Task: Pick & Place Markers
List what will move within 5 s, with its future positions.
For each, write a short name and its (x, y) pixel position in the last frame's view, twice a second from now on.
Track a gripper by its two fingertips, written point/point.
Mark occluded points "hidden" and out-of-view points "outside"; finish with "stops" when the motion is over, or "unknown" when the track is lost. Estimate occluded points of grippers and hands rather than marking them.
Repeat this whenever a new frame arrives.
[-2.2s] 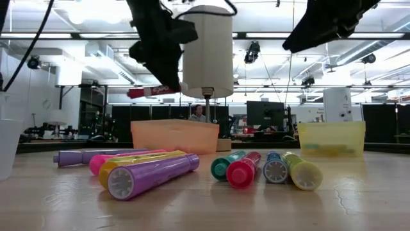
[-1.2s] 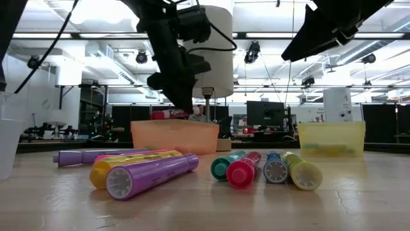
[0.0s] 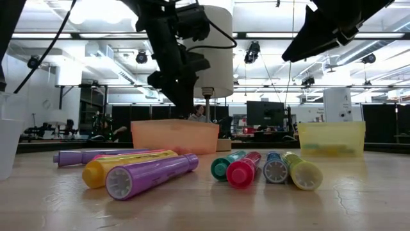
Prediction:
robot's left gripper: (185, 112)/(191, 111) (183, 103)/(183, 103) (191, 56)/(191, 56) (167, 77)/(167, 77) (158, 88)/(158, 88) (157, 100)/(159, 95) (156, 111)/(160, 105) (156, 112)/(161, 104) (126, 123)/(131, 117) (121, 140)/(125, 139) (117, 145)/(121, 145)
robot's right gripper: (284, 59)/(290, 60) (283, 61)/(290, 62) (294, 70)/(292, 70) (303, 74)/(296, 76) (310, 95)/(310, 95) (329, 56)/(329, 56) (345, 35)/(345, 36) (339, 43)/(339, 43) stops

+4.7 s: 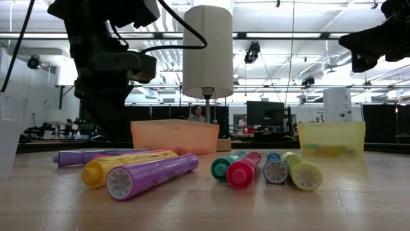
lavender highlighter: (101, 157) (101, 156) (101, 156) (100, 150) (87, 111) (38, 56) (3, 50) hidden hidden hidden hidden
robot's left gripper: (117, 142)/(121, 141) (115, 154)/(118, 155) (116, 158)/(119, 159) (115, 158)/(116, 159) (106, 118)/(106, 117) (40, 61)/(38, 56) outside outside outside outside (77, 67)/(80, 56)

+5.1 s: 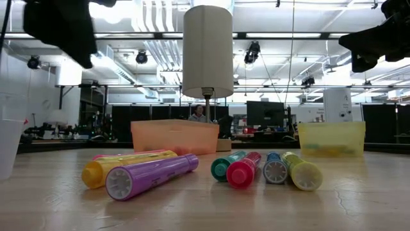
pink highlighter: (129, 160) (129, 160) (129, 160) (129, 160) (123, 160) (113, 158) (112, 143) (106, 102) (67, 68) (18, 53) (0, 53)
robot's left gripper: (89, 65)/(94, 53) (148, 59)/(158, 43) (157, 108)/(168, 99) (146, 148)/(157, 145) (142, 165)/(152, 165) (143, 164)/(148, 165) (139, 147)/(142, 147) (140, 111)/(142, 111) (103, 76)/(102, 75) (40, 63)/(34, 62) outside

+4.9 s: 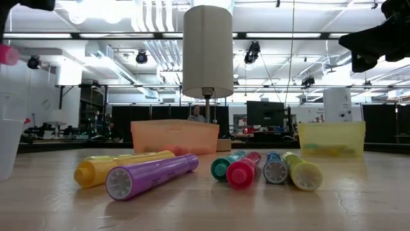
yellow highlighter: (124, 162) (124, 162) (124, 162) (124, 162) (124, 162) (124, 162) (124, 162) (124, 162) (124, 162) (110, 161) (110, 135)
robot's left gripper: outside outside outside (50, 90)/(42, 88) (137, 77)/(142, 65) (183, 61)/(193, 46) (171, 96)/(181, 87) (163, 117)/(173, 110) (158, 152)/(168, 149) (151, 168)/(160, 168) (147, 158)/(149, 158)

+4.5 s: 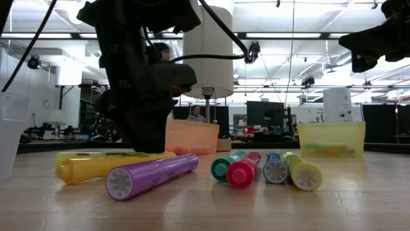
yellow highlighter: (110, 161) (110, 135) (73, 104) (13, 70) hidden hidden hidden hidden hidden hidden hidden
orange highlighter: (115, 167) (122, 168) stops
robot's left gripper: (151, 168)/(160, 168) (147, 158)/(149, 158) (121, 90)/(120, 90) (41, 66)/(33, 65) outside outside (26, 66)/(5, 58) (181, 26)/(192, 8) (187, 72)/(200, 60) (158, 126)/(172, 120) (145, 163)/(158, 162)

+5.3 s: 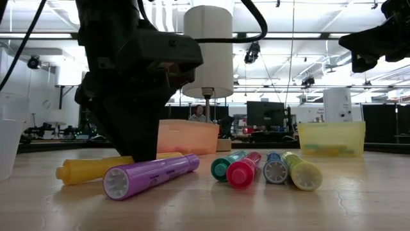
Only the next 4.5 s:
orange highlighter: (119, 167) (126, 124) (115, 83) (35, 43) hidden hidden hidden hidden hidden hidden
robot's left gripper: (139, 176)/(150, 177) (148, 151)/(151, 150) (138, 86)/(139, 86) (49, 48)/(44, 47) outside outside outside outside (30, 76)/(24, 71) (157, 80)/(174, 66)

